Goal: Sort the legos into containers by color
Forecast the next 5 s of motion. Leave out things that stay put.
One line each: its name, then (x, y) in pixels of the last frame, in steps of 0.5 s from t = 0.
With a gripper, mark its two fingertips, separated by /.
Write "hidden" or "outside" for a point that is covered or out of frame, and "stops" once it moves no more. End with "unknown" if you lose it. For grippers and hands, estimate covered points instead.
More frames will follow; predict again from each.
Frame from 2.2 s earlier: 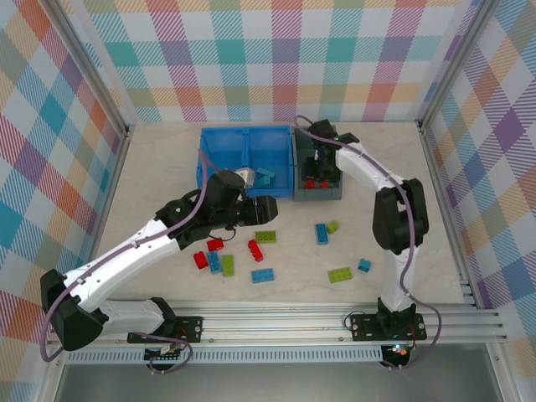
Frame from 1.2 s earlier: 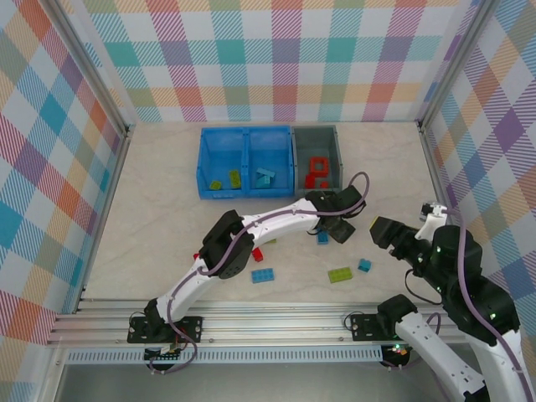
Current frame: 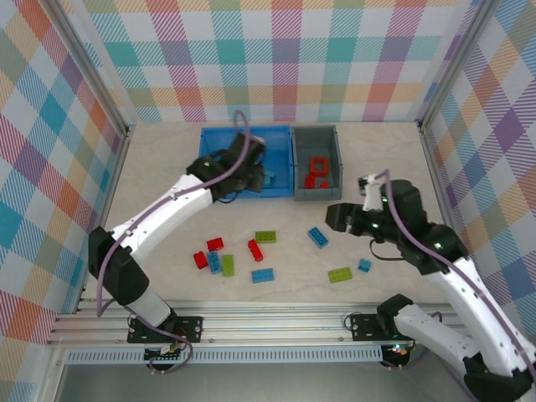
long red brick: (255, 250) (255, 250) (255, 250) (255, 250) hidden hidden (257, 224) hidden hidden (303, 170) (302, 171)
robot's left gripper: (251, 174)/(258, 176) (221, 173)/(228, 174) (216, 176)/(227, 176) (211, 156)/(228, 154) (189, 208)/(210, 203) (185, 228)/(204, 223) (192, 223)/(209, 219) (270, 193)/(288, 194) (311, 206)/(332, 214) (301, 205)/(322, 213) (306, 219)/(327, 230)
robot's right gripper: (325, 212)/(342, 213) (254, 234)/(271, 225) (241, 222)/(259, 213) (249, 223)/(268, 215) (248, 260)/(266, 251) (249, 259)/(261, 253) (255, 246)/(261, 243) (310, 180)/(316, 181) (302, 162)/(308, 163) (300, 166)/(310, 168) (324, 141)/(339, 143)

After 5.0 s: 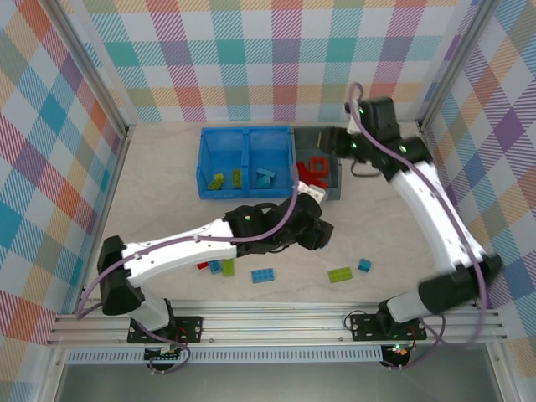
long green brick: (339, 275) (339, 275) hidden hidden hidden (228, 165) (229, 167) hidden (229, 169) stops
robot's left gripper: (305, 218)/(327, 229) (332, 261)/(342, 284) (339, 265)/(344, 282) (330, 265)/(333, 273) (246, 185)/(254, 187) (221, 160)/(228, 160) (217, 160)/(231, 160) (210, 143)/(230, 141) (176, 209)/(197, 203) (158, 222)/(179, 214) (157, 224)/(177, 216)
robot's right gripper: (323, 140)/(338, 143) (373, 202)/(396, 208) (375, 202)/(398, 209) (371, 204)/(392, 210) (294, 215)/(312, 209) (239, 205)/(257, 197) (246, 208)/(265, 200) (289, 208)/(310, 204) (254, 239)/(274, 226) (232, 251)/(245, 230) (222, 251)/(233, 229)

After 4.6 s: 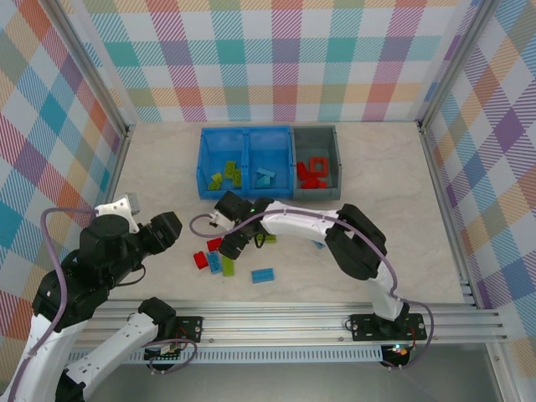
small red brick: (215, 244) (215, 244) hidden hidden hidden hidden hidden hidden (332, 181) stops
robot's left gripper: (157, 224)/(177, 216) (156, 224)/(176, 216) (155, 224)/(176, 215) (155, 224)/(176, 216) (211, 205)/(231, 199) (279, 207)/(300, 209) (276, 205)/(297, 206) (256, 220)/(279, 223) (202, 266)/(224, 255) (208, 269)/(223, 255) (205, 273)/(218, 259)
robot's right gripper: (228, 250)/(240, 229) (219, 250)/(230, 228) (211, 246)/(221, 229) (218, 240)/(223, 232) (301, 164)/(311, 162) (319, 176)/(328, 175) (318, 180)/(335, 179) (313, 155)/(330, 155) (268, 248)/(283, 236) (261, 263)/(274, 248) (260, 264)/(273, 250)

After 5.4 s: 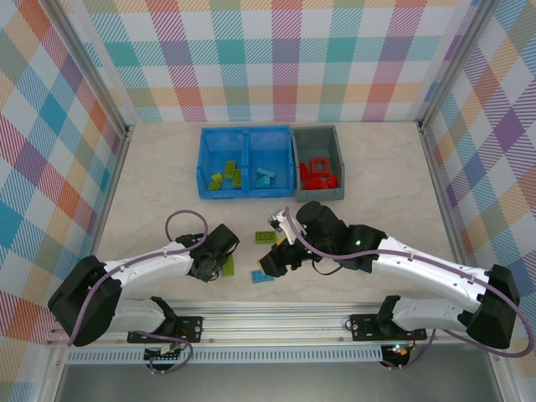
robot's left gripper: (207, 269)/(217, 259) (217, 233)/(224, 227) (267, 173)/(275, 170) (270, 178)/(281, 174) (264, 174)/(278, 168) (165, 212)/(182, 201) (101, 261)/(115, 244) (102, 261)/(116, 244) (157, 233)/(173, 221) (270, 200)/(289, 198) (309, 180)/(330, 182)
robot's right gripper: (259, 264)/(272, 250) (273, 236)/(291, 224) (288, 189)/(310, 187) (286, 188)/(308, 187) (283, 191)/(305, 191) (212, 273)/(230, 258) (183, 269)/(207, 256) (191, 264)/(204, 257) (221, 241)/(230, 236) (311, 162)/(320, 164) (304, 148)/(312, 149)

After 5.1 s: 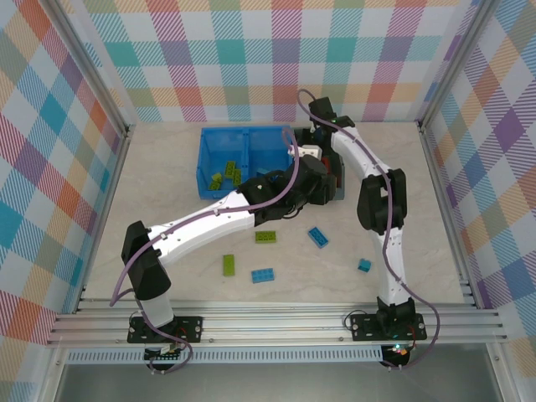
upturned blue brick: (317, 237) (317, 237) (317, 237) (317, 237) (317, 237) hidden hidden hidden hidden (277, 159) (277, 159)
robot's left gripper: (308, 180)/(329, 182) (301, 186)/(322, 189) (270, 203)/(293, 206) (275, 231)/(299, 228) (310, 238)/(332, 228) (317, 239)/(325, 234) (308, 234)/(315, 230) (268, 173)/(276, 170) (268, 158)/(279, 154) (262, 154)/(279, 149) (217, 192)/(237, 185)
robot's right gripper: (301, 148)/(310, 149) (301, 150)/(314, 152) (321, 132)/(339, 135) (333, 203)/(352, 204) (340, 224)/(358, 224) (341, 224)/(360, 224) (341, 224)/(360, 224) (320, 223)/(337, 223) (282, 215)/(302, 208) (287, 220)/(307, 214) (281, 264)/(304, 252)

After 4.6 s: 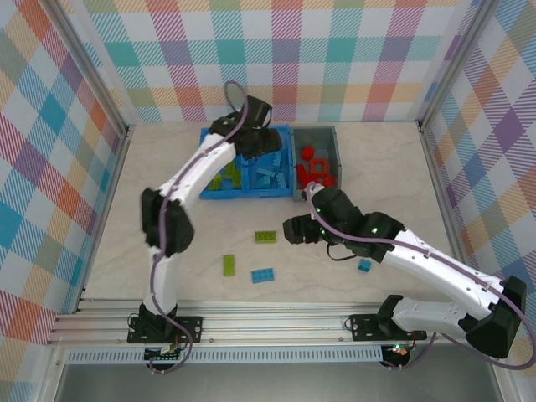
light blue studded brick: (262, 276) (262, 276) (262, 276) hidden hidden hidden hidden (267, 160) stops
robot's left gripper: (258, 151)/(276, 145) (208, 210)/(228, 202) (189, 254)/(207, 245) (187, 253)/(205, 244) (185, 255)/(203, 245) (209, 234)/(226, 225) (233, 204)/(251, 197) (245, 195)/(265, 192) (228, 222)/(249, 219) (250, 223)/(267, 237) (259, 228)/(268, 246)
robot's right gripper: (286, 227)/(308, 221) (276, 272)/(299, 259) (257, 273)/(278, 256) (263, 287)/(276, 264) (261, 283)/(265, 274) (265, 207)/(273, 203) (261, 163)/(269, 163) (261, 158)/(274, 159) (247, 148)/(262, 147) (287, 210)/(309, 207) (316, 235)/(335, 233)

